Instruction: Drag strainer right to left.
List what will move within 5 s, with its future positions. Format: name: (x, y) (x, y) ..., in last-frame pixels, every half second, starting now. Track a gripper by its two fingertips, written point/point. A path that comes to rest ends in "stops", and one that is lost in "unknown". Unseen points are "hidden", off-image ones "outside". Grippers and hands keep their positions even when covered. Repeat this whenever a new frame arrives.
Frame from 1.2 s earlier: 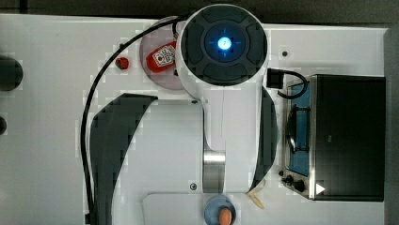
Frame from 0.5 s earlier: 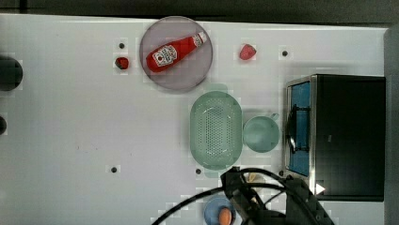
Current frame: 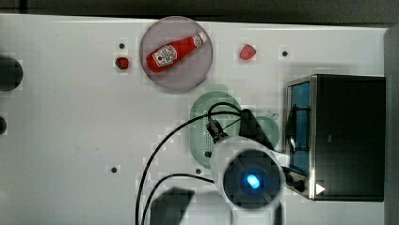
green oval strainer: (216, 130) (216, 130) (216, 130) (215, 130) (213, 130) (196, 132) (166, 138) (157, 140) (144, 131) (121, 131) (107, 134)
gripper: (235, 166)/(217, 134) (219, 159)/(212, 130) (217, 147)/(213, 121) (205, 152)/(201, 127) (199, 147)/(196, 122) (182, 144)/(182, 119) (148, 156)/(147, 131) (137, 154)/(135, 128) (126, 140)/(125, 115) (103, 142)/(104, 117) (83, 147)/(83, 122)

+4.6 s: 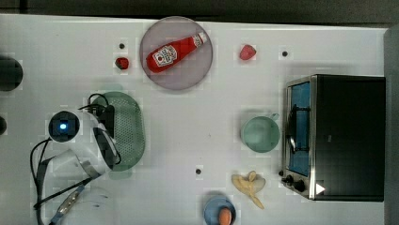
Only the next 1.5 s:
green oval strainer: (118, 131) (105, 134) (94, 137) (94, 137)
gripper: (101, 143)/(102, 118) (81, 148)/(81, 123) (79, 152)/(81, 126) (81, 164)/(79, 135)

